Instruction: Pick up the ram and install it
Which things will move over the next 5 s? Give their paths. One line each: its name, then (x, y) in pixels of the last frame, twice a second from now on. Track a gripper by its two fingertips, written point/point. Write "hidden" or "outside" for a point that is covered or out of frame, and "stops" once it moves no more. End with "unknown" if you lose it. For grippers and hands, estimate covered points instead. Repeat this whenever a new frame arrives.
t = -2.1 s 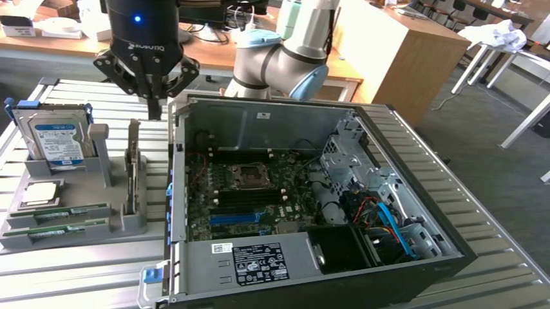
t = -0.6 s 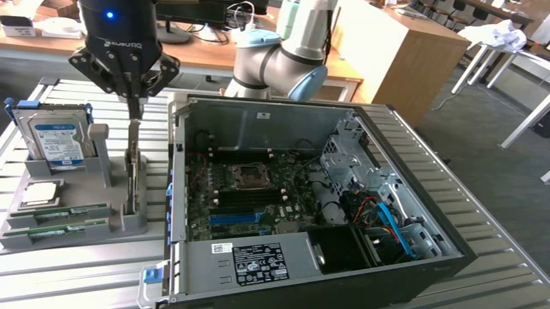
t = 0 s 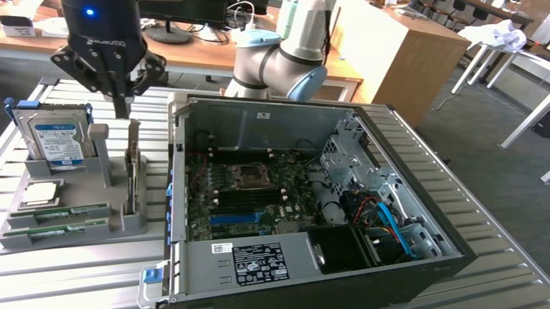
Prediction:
gripper: (124, 115)/(124, 115) (112, 115)/(111, 115) (98, 114)/(98, 114) (88, 114)/(87, 114) (87, 114)/(87, 114) (86, 115)/(86, 115) (85, 118)/(85, 118) (84, 121)/(84, 121) (82, 125)/(82, 125) stops

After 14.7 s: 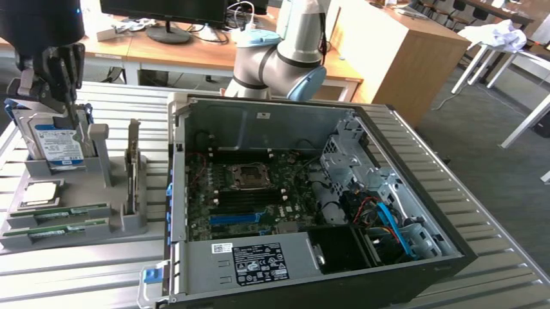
gripper: (69, 127)/(69, 127) (69, 127)/(69, 127) (68, 129)/(67, 130) (70, 126)/(64, 135) (71, 124)/(63, 136) (68, 125)/(61, 137) (67, 128)/(59, 140) (66, 131)/(58, 144) (65, 135)/(58, 148) (65, 139)/(57, 152) (64, 143)/(56, 156)

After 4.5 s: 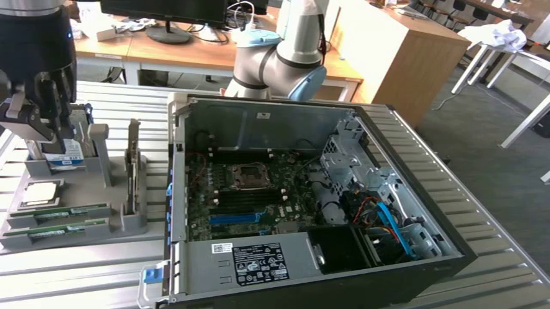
gripper: (65, 139)/(57, 152) (64, 143)/(56, 156) (64, 147)/(56, 160) (64, 150)/(56, 163) (64, 153)/(57, 167) (64, 156)/(57, 170) (64, 159)/(57, 173) (65, 162)/(57, 177) (65, 166)/(57, 180) (65, 169)/(58, 183) (65, 173)/(58, 187)

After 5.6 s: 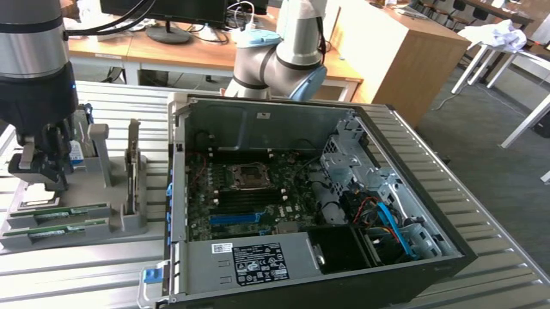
gripper: (64, 175)/(59, 189) (65, 176)/(60, 190) (66, 178)/(61, 192) (66, 179)/(61, 194) (66, 181)/(61, 196) (67, 183)/(62, 198) (68, 185)/(63, 199) (68, 187)/(64, 201) (69, 188)/(64, 203) stops

